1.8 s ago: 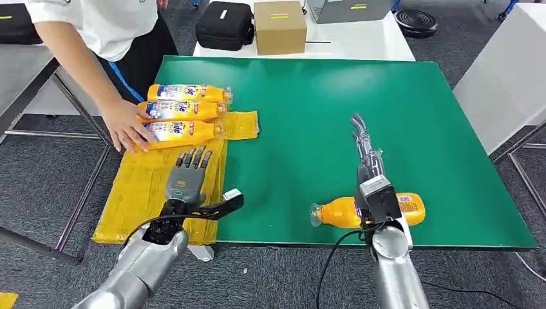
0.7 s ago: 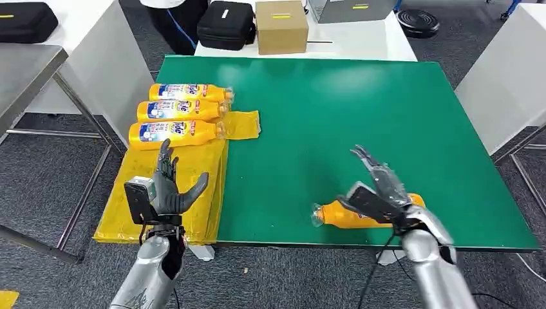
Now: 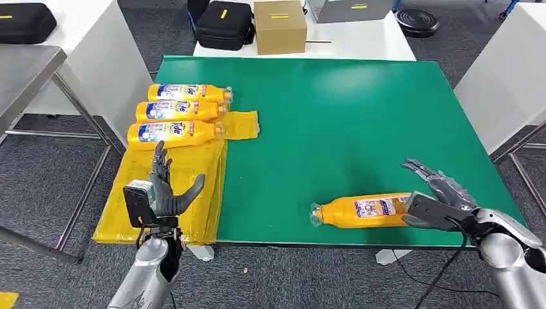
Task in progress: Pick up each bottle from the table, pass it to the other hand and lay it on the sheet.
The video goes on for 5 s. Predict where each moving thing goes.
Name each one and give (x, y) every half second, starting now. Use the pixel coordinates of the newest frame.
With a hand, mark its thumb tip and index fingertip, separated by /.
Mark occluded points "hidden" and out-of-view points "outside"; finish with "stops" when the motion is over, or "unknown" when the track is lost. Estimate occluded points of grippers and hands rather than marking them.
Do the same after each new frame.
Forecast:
orange detergent bottle: (370, 211) (370, 211) (365, 208) (361, 208) (357, 208) (357, 204) (358, 198) (358, 192) (357, 192) (355, 190) (340, 159)
left robot hand: (202, 175)/(162, 141) (204, 172)/(164, 137) (213, 171)/(171, 132) (214, 171)/(173, 133) (216, 171)/(175, 133) (215, 172)/(174, 134) (214, 172)/(173, 135) (213, 172)/(172, 136) (210, 174)/(169, 139) stops
right robot hand: (403, 219)/(403, 163) (415, 236)/(408, 182) (391, 232)/(390, 184) (381, 229)/(380, 180) (371, 225)/(370, 177) (371, 223)/(369, 177) (372, 220)/(370, 179) (374, 218)/(370, 181) (373, 218)/(370, 182) (371, 217)/(366, 180) (351, 190)/(356, 150)

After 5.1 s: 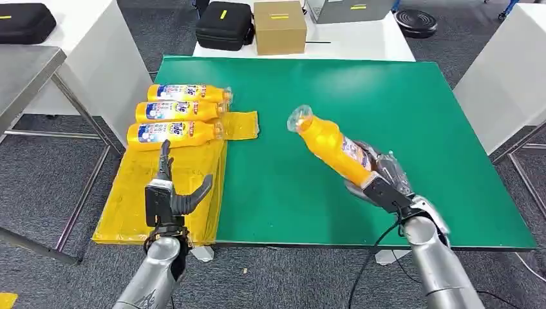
orange detergent bottle: (337, 151) (319, 155) (301, 158) (280, 163) (272, 165) (257, 168) (253, 169) (250, 170) (250, 171) (254, 172) (257, 173)
left robot hand: (210, 176)/(168, 140) (220, 181)/(192, 143) (229, 187)/(216, 145) (238, 197)/(239, 147) (239, 194)/(236, 148) (244, 188)/(228, 151) (237, 185)/(224, 153) (230, 183)/(219, 155) (229, 180)/(219, 150) (231, 176)/(221, 141) (234, 172)/(224, 131)
right robot hand: (346, 183)/(354, 143) (329, 186)/(337, 146) (311, 190)/(321, 149) (291, 197)/(299, 156) (283, 198)/(292, 158) (270, 203)/(277, 160) (267, 203)/(273, 160) (265, 203)/(269, 160) (265, 204)/(269, 161) (268, 205)/(273, 163) (271, 206)/(277, 164)
human hand on the right: outside outside outside outside outside outside outside (179, 12)/(182, 19) (174, 15)/(178, 21) (167, 19)/(171, 25) (159, 24)/(164, 29)

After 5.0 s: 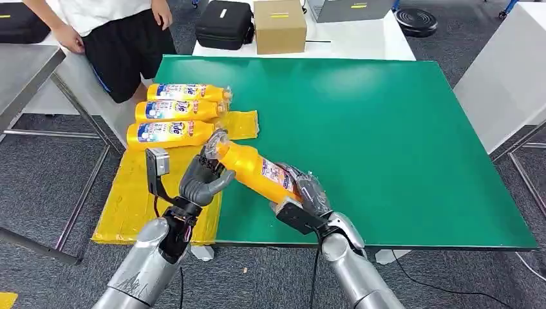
orange detergent bottle: (257, 173) (255, 174) (253, 176) (245, 180) (246, 178) (246, 176) (247, 174) (248, 171) (249, 169) (245, 171) (211, 157)
left robot hand: (234, 172)/(224, 131) (240, 171)/(236, 130) (243, 169)/(240, 129) (244, 164)/(237, 126) (247, 159)/(241, 125) (247, 158)/(244, 130) (247, 155)/(246, 133) (248, 152)/(246, 135) (248, 149)/(246, 138) (245, 148)/(237, 136) (214, 135)/(198, 124)
right robot hand: (271, 206)/(277, 164) (268, 206)/(274, 165) (264, 208)/(270, 167) (255, 212)/(261, 171) (256, 209)/(262, 169) (257, 209)/(263, 168) (257, 205)/(266, 162) (257, 200)/(272, 152) (257, 196)/(278, 142) (281, 178)/(291, 130) (305, 170)/(309, 118)

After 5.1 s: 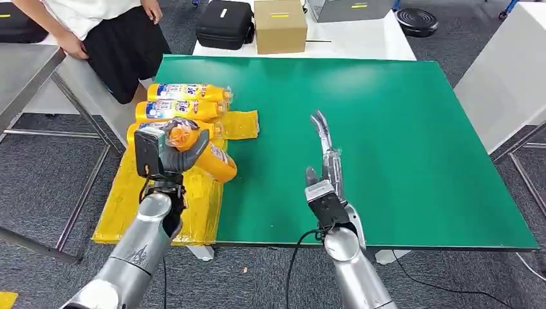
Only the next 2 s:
orange detergent bottle: (202, 154) (163, 136) (175, 153) (167, 160) (155, 182)
left robot hand: (206, 131)/(189, 121) (189, 125)/(159, 105) (193, 177)/(195, 130) (202, 188)/(212, 150) (195, 203)/(204, 175)
right robot hand: (310, 169)/(312, 115) (322, 166)/(325, 115) (335, 170)/(340, 123) (340, 169)/(346, 123) (346, 178)/(351, 133)

